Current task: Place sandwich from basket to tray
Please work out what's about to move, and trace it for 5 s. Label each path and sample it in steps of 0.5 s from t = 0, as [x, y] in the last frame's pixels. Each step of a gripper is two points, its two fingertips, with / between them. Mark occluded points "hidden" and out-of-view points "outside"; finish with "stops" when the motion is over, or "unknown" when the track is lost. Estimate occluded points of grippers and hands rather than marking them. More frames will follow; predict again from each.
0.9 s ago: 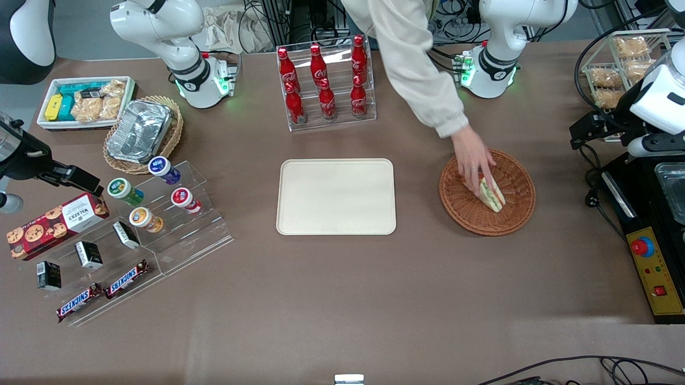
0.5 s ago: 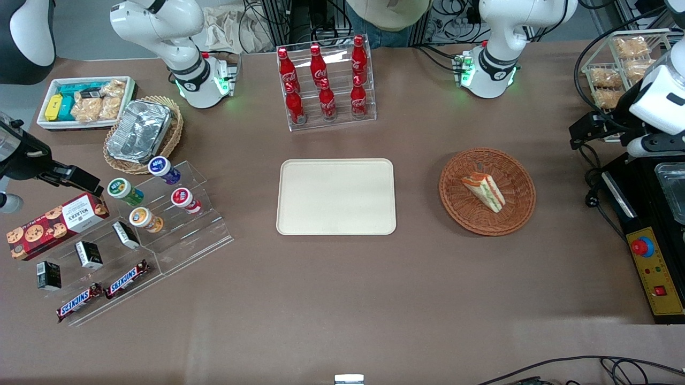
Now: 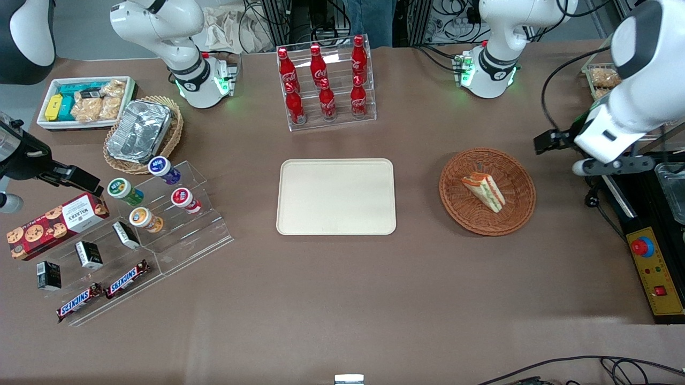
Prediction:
wrapped triangular sandwich: [485, 191] [485, 191] [485, 191] [485, 191] [485, 192] [485, 194] [485, 196] [503, 192] [526, 189] [505, 190] [464, 191]
gripper: [539, 151]/[577, 148] [515, 169]/[547, 163] [495, 184]/[520, 171] [480, 192]/[501, 177] [474, 194]/[495, 179] [474, 192]/[491, 180] [480, 193]/[486, 188] [495, 190]/[500, 186] [530, 183]/[537, 180] [513, 178]/[520, 175] [465, 171]/[472, 170]

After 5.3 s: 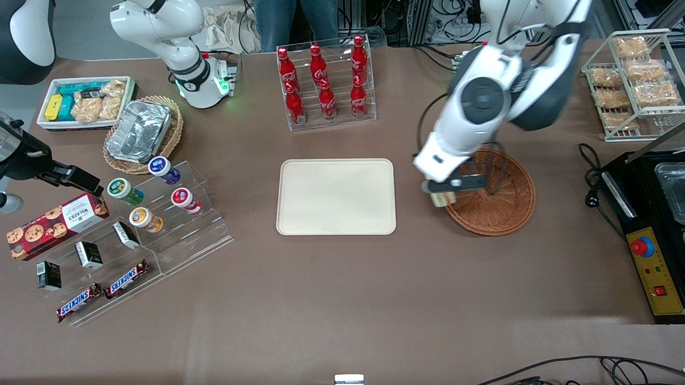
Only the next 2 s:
wrapped triangular sandwich: [442, 192] [412, 198] [382, 204] [375, 205] [375, 205]
gripper: [433, 170]/[440, 170] [382, 188]/[388, 188] [371, 193]/[377, 194] [374, 195]/[392, 195] [437, 195]/[471, 196]

